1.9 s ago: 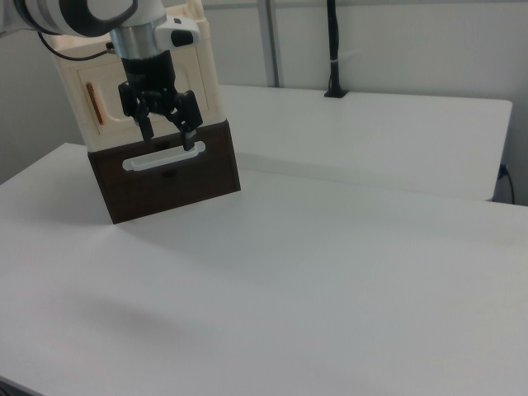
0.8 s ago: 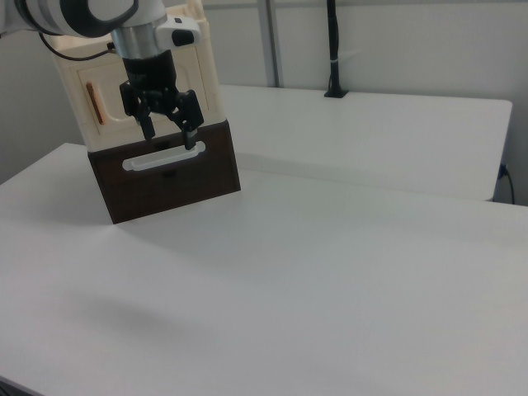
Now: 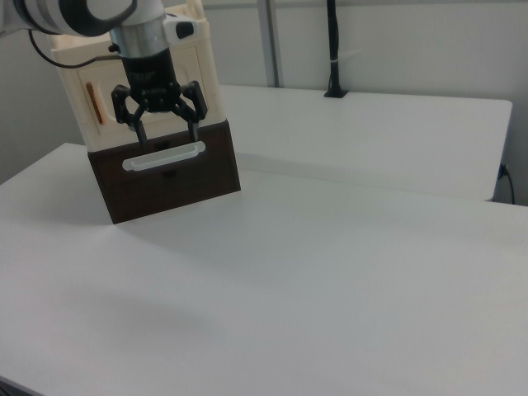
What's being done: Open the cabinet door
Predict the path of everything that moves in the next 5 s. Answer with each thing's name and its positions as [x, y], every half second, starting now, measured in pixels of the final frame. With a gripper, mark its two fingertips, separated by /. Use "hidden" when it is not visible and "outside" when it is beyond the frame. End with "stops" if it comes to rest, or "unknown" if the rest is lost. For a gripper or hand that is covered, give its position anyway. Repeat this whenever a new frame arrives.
gripper: [194, 141]/[147, 143] [159, 126]/[118, 130] [129, 101]/[99, 102] [114, 88]/[96, 90] [103, 90]/[85, 92] [100, 89]/[83, 92] [102, 90]/[85, 93] [96, 93]/[90, 94] [95, 92]/[90, 93] [96, 95]/[90, 96] [103, 100]/[96, 101]

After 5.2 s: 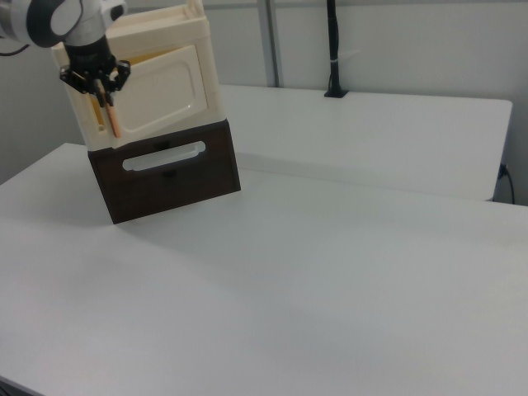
cream cabinet door with copper handle: [153, 95] [166, 97] [178, 99] [190, 101] [192, 101] [193, 101] [198, 101] [209, 99] [220, 97] [231, 92] [233, 92]
gripper: [112, 104]/[105, 105] [174, 105]/[143, 105] [241, 116]/[196, 112] [265, 116]/[218, 114] [226, 122]/[180, 117] [177, 112]/[142, 102] [181, 113]/[156, 96] [201, 124]/[179, 107] [229, 124]/[207, 105] [215, 129]/[187, 115] [191, 135]/[154, 127]

